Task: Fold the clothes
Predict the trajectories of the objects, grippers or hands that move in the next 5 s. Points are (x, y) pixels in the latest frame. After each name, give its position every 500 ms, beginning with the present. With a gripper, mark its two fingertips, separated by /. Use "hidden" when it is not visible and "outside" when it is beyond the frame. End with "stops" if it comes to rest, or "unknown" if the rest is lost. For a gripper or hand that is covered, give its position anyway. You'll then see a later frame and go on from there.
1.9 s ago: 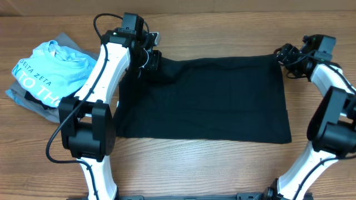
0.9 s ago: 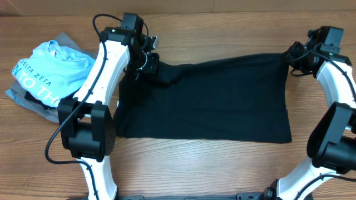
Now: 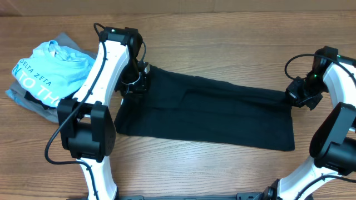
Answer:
robot's left gripper: (137, 101)/(145, 101) (141, 103)/(149, 103) (138, 90)/(138, 90) (134, 106)/(134, 106) (126, 113)/(138, 114) (133, 98)/(144, 99) (136, 121)/(144, 121) (138, 78)/(145, 78) (140, 83)/(145, 84) (115, 60)/(128, 60) (158, 99)/(158, 99)
robot's right gripper: (290, 105)/(290, 105) (291, 104)/(291, 104) (290, 105)/(290, 105) (289, 119)/(291, 120) (284, 114)/(295, 123) (282, 121)/(286, 125) (288, 117)/(290, 119) (285, 109)/(290, 116) (285, 107)/(292, 116) (285, 104)/(303, 121) (294, 108)/(302, 116)

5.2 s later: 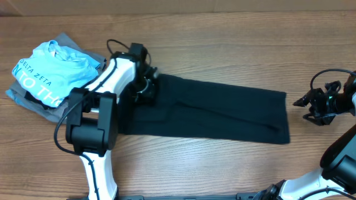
black t-shirt: (196, 109) (176, 106) (177, 106) (177, 106) (178, 107) (178, 107) (184, 107) (203, 109) (191, 108) (183, 108) (181, 107)
robot's left gripper: (150, 100)/(150, 100) (129, 98)/(131, 97) (127, 70)/(130, 70) (125, 72)/(127, 71) (125, 72)/(127, 72) (113, 64)/(125, 63) (76, 67)/(115, 69) (69, 69)/(109, 71) stops
robot's right gripper: (294, 104)/(304, 117) (260, 109)/(267, 114) (248, 115)/(256, 126) (253, 112)/(253, 112) (260, 111)/(272, 121) (259, 110)/(271, 121) (245, 116)/(249, 118) (280, 116)/(280, 117) (242, 102)/(243, 103) (198, 100)/(199, 100) (198, 109)/(209, 111)

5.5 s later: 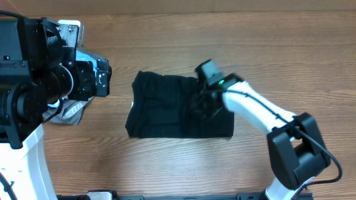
black t-shirt: (180, 107) (180, 107) (180, 107) (180, 107) (180, 107) (182, 107) (175, 109) (163, 110) (173, 112) stops
robot's left gripper: (69, 69)/(109, 71) (69, 66)/(110, 67) (75, 63)/(114, 64) (119, 102)/(143, 98) (128, 105)/(147, 102) (146, 107)/(154, 106) (146, 119)/(147, 119) (143, 90)/(145, 90) (185, 112)/(193, 113) (192, 112)/(201, 114) (182, 98)/(196, 100)
robot's right gripper: (191, 109)/(194, 109) (187, 101)/(192, 101) (217, 97)/(225, 98) (220, 101)/(230, 102) (223, 102)/(233, 103) (223, 102)/(233, 103) (223, 102)/(233, 104) (223, 103)/(233, 104) (224, 105)/(234, 106) (236, 100)/(253, 106) (236, 92)/(253, 98)

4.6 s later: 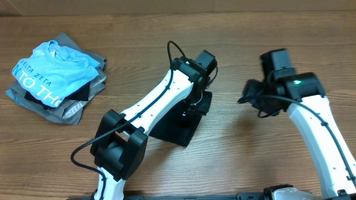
black t-shirt: (175, 113) (175, 112) (175, 112) (178, 112) (183, 110) (185, 109) (187, 109) stops
robot's left gripper: (194, 112)/(204, 114) (169, 79)/(187, 80) (107, 50)/(130, 48) (90, 81)/(117, 80) (123, 110)/(143, 110) (144, 131)/(163, 132) (151, 141)/(153, 141) (144, 144)/(153, 145) (144, 116)/(160, 118) (153, 127)/(156, 128) (146, 124)/(153, 125)
robot's right gripper: (244, 97)/(261, 105) (230, 90)/(245, 95) (180, 102)/(195, 104) (187, 104)/(188, 104) (214, 94)/(225, 97) (212, 100)/(223, 103) (220, 87)/(222, 87) (222, 101)/(232, 104) (191, 133)/(202, 136) (200, 143)/(201, 143) (208, 135)/(217, 137)

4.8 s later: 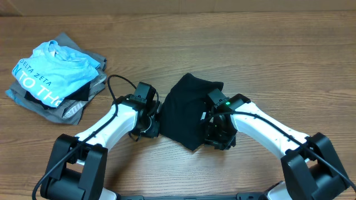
black t-shirt: (188, 110) (187, 111) (186, 111) (186, 111) (185, 98) (186, 99) (189, 101) (191, 103) (193, 105) (194, 107) (202, 110)
robot's left gripper: (151, 133)/(154, 133) (152, 83)/(166, 86) (174, 72)/(186, 76) (186, 76)/(187, 76) (161, 65)/(171, 63) (168, 94)/(173, 94) (170, 97)/(177, 98) (162, 88)/(174, 90) (153, 76)/(169, 79) (150, 76)/(167, 79) (153, 76)/(164, 79)
robot's right gripper: (206, 146)/(216, 148) (212, 94)/(225, 98) (214, 92)/(220, 94) (223, 103)/(223, 103) (223, 108)/(234, 111) (203, 95)/(216, 97) (219, 116)/(222, 116) (211, 102)/(219, 104) (186, 101)/(191, 102) (192, 112)/(203, 114) (195, 125)/(195, 125)

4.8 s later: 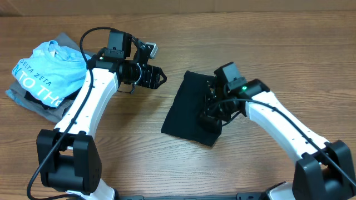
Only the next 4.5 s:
black t-shirt: (195, 108) (213, 113) (228, 117) (225, 117) (223, 118) (227, 122) (228, 123) stops
robot's left gripper: (153, 76)/(165, 79) (149, 76)/(168, 79) (165, 76)/(182, 82) (191, 92)/(193, 93) (184, 109)/(184, 109) (181, 99)/(184, 100) (197, 114)/(200, 116) (177, 123)/(178, 123) (200, 119)/(200, 119) (196, 121)/(196, 122)
robot's right gripper: (199, 117)/(199, 117) (213, 140)/(213, 140) (252, 118)/(253, 119) (229, 120)/(230, 121) (222, 134)/(222, 135) (237, 140)/(238, 141) stops

